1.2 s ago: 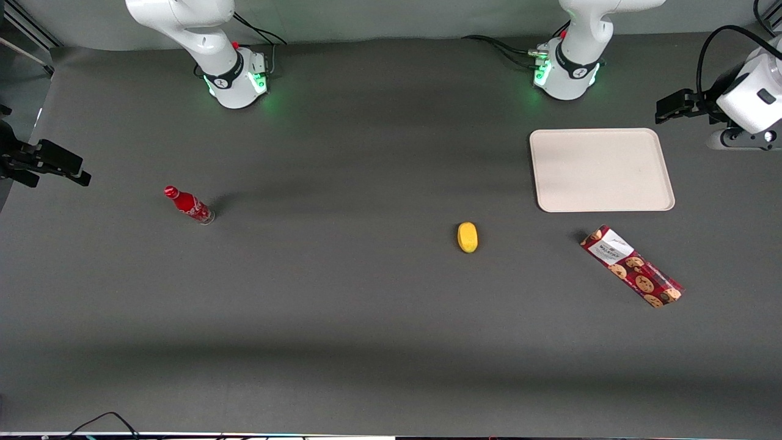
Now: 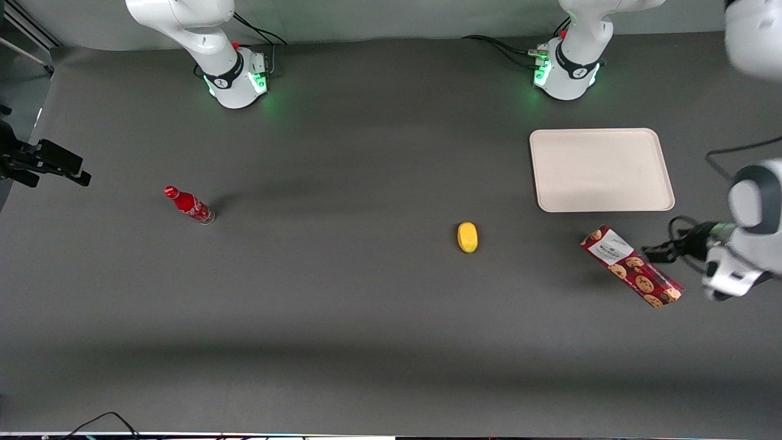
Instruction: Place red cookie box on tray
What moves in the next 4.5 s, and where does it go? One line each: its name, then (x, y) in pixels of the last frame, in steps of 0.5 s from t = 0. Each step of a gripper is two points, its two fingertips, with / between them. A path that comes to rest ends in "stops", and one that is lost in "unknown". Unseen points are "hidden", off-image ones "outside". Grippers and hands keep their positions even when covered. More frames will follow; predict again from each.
red cookie box: (632, 265) (632, 265) (633, 262) (680, 220) (736, 170) (703, 153) (668, 158) (660, 160) stops
gripper: (645, 250)/(678, 234) (620, 270)/(643, 256) (626, 259)/(629, 257) (665, 244)/(669, 242) (727, 163)/(732, 163) (693, 153)/(697, 152) (663, 153)/(668, 153) (670, 151)/(698, 152) (716, 159)/(764, 165) (651, 172)/(701, 178)

